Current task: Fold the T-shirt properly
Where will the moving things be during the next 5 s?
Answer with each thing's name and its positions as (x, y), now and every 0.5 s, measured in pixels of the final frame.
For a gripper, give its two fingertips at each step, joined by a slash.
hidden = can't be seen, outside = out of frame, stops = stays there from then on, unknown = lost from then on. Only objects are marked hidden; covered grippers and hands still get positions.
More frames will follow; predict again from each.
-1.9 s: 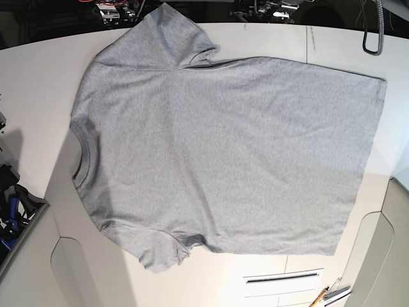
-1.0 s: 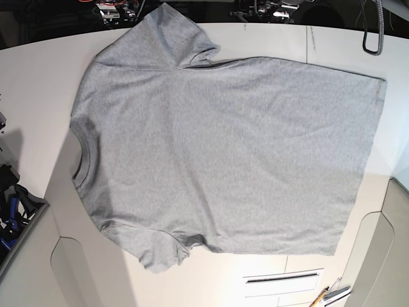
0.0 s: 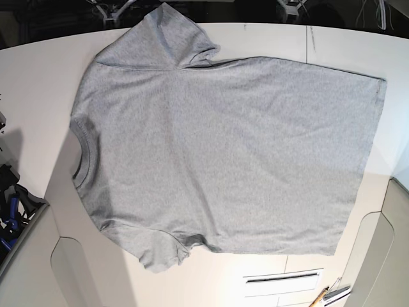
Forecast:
grey T-shirt: (216, 148) (216, 148) (216, 148) (216, 148) (216, 148) (216, 148) (217, 147) (219, 139) (216, 128) (212, 137) (210, 159)
robot's left gripper: outside outside (365, 27)/(364, 27) (367, 33)/(360, 31) (374, 65)/(366, 63) (393, 76)/(384, 80) (384, 86)/(377, 92) (378, 86)/(377, 87) (385, 67)/(384, 67) (376, 102)/(375, 102) (386, 128)/(385, 128)
robot's right gripper: (125, 4)/(125, 4) outside (34, 67)/(34, 67) (91, 68)/(82, 61) (103, 59)/(102, 58) (103, 58)/(102, 58) (103, 59)/(102, 58) (104, 59)/(103, 58) (86, 39)/(85, 39) (91, 98)/(90, 98) (92, 139)/(90, 139)

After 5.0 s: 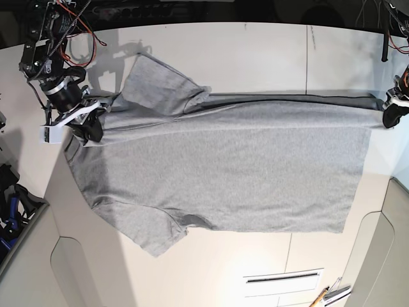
robot's left gripper: (386, 128)/(385, 128) (391, 127)/(381, 130) (393, 128)/(383, 130) (385, 124)/(375, 127) (383, 123)/(373, 126) (383, 123)/(373, 126) (382, 123)/(373, 126) (382, 123)/(373, 126) (382, 123)/(372, 126) (382, 123)/(372, 126) (379, 125)/(370, 127)
robot's right gripper: (92, 139)/(90, 139) (99, 145)/(84, 142) (89, 97)/(76, 93) (131, 78)/(117, 77) (133, 84)/(128, 83) (148, 74)/(131, 72) (160, 70)/(154, 69) (159, 108)/(158, 108) (171, 169)/(170, 169) (166, 191)/(156, 194) (121, 173)/(121, 173)

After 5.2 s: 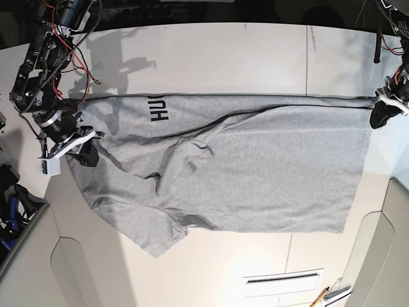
grey T-shirt: (210, 164) (210, 165) (210, 156) (209, 134) (212, 118) (211, 113) stops
robot's left gripper: (370, 128)/(370, 128) (345, 123)/(345, 123) (345, 106)/(345, 105) (340, 69)/(339, 69) (347, 55)/(347, 55) (349, 56)/(348, 56) (359, 77)/(349, 75) (363, 86)/(347, 83) (363, 86)/(347, 83) (378, 139)/(363, 140) (377, 197)/(361, 201)
robot's right gripper: (94, 163)/(94, 163) (88, 131)/(87, 131) (81, 93)/(81, 93) (78, 78)/(78, 78) (78, 61)/(77, 61) (65, 58)/(64, 59) (52, 124)/(36, 127) (58, 156)/(43, 155) (104, 161)/(92, 161) (105, 159)/(105, 159) (106, 159)/(105, 159)

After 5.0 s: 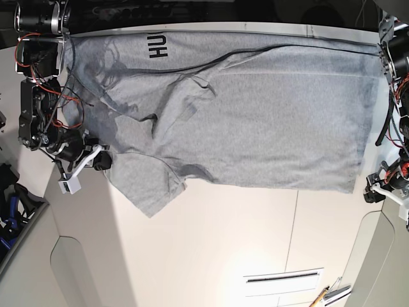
grey T-shirt: (212, 112) (212, 112) (213, 113) (218, 109) (225, 92) (225, 85) (224, 85) (224, 85) (225, 83) stops
robot's left gripper: (379, 196)/(363, 201) (346, 192)/(330, 196) (338, 198)/(337, 198) (369, 206)/(368, 206) (387, 146)/(386, 146) (384, 127)/(375, 128) (384, 132)/(375, 133) stops
robot's right gripper: (106, 159)/(105, 159) (106, 159)/(105, 159) (105, 161)/(105, 161) (104, 168)/(103, 168) (97, 115)/(96, 115) (99, 102)/(83, 107) (108, 163)/(91, 167) (138, 147)/(131, 148) (153, 151)/(153, 151) (177, 87)/(176, 87) (187, 78)/(171, 86)

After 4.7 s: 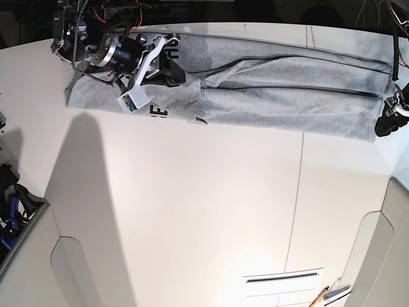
grey T-shirt: (226, 81) (226, 81) (226, 81) (226, 81) (226, 81) (226, 81) (224, 81) (209, 80) (192, 78) (185, 79) (184, 79)
robot's left gripper: (384, 133)/(376, 135) (397, 132)/(387, 134) (396, 99)/(385, 103) (391, 104)/(382, 110) (396, 102)/(386, 107) (376, 108)/(365, 111) (373, 120)/(372, 120) (333, 116)/(331, 116) (267, 105)/(266, 104) (234, 109)/(233, 107) (238, 113)/(229, 103)
robot's right gripper: (177, 83)/(176, 83) (187, 85)/(171, 95) (110, 112)/(92, 118) (65, 115)/(48, 118) (70, 117)/(54, 118) (70, 117)/(54, 118) (70, 117)/(54, 118) (58, 101)/(41, 101) (48, 98)/(31, 97) stops

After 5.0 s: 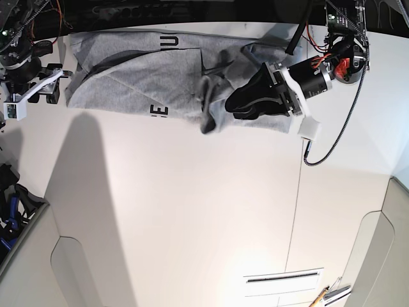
robot's left gripper: (238, 113)/(229, 103) (241, 107)/(234, 100) (275, 99)/(274, 98) (250, 86)/(250, 85) (206, 69)/(206, 68) (211, 78)/(211, 78) stops
robot's right gripper: (49, 100)/(33, 99) (49, 100)/(33, 99) (49, 101)/(33, 99) (49, 103)/(32, 101) (50, 104)/(34, 102) (42, 99)/(18, 95) (85, 82)/(66, 79) (87, 83)/(68, 80) (87, 80)/(68, 76) (85, 86)/(66, 82) (78, 86)/(57, 82)

